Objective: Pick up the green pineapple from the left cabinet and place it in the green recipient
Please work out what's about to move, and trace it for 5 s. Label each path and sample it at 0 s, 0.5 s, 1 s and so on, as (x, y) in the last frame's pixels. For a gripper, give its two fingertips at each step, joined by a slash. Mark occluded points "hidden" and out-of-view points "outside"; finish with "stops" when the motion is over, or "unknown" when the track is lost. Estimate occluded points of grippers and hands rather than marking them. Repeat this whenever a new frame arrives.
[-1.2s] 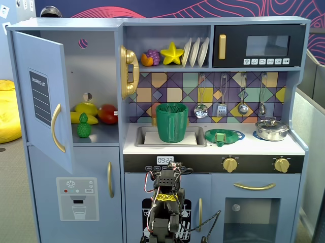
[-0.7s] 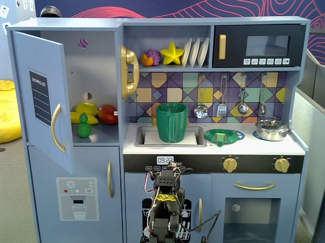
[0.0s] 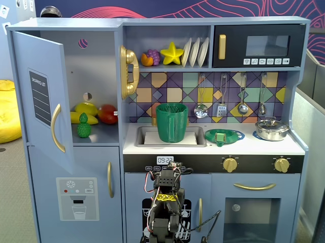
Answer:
gripper: (176, 213)/(168, 211) (176, 213)/(168, 211) (175, 213)/(164, 211) (168, 211)/(167, 210) (109, 134)/(98, 138) (86, 115)/(72, 122) (97, 116)/(81, 122) (95, 118)/(79, 124) (94, 116)/(78, 120) (88, 118)/(72, 121) (88, 116)/(83, 117)

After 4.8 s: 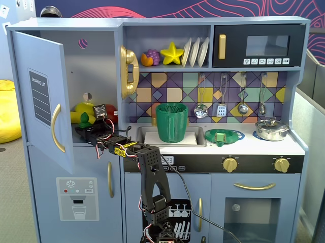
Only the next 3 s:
green toy pineapple: (85, 127) (86, 124) (144, 103) hidden hidden hidden hidden
gripper: (87, 118)/(82, 119) (85, 111)/(81, 114) (146, 96)/(140, 97) (175, 87)/(171, 87) (178, 93)/(174, 93) (179, 90)/(163, 89) (178, 110)/(162, 106)

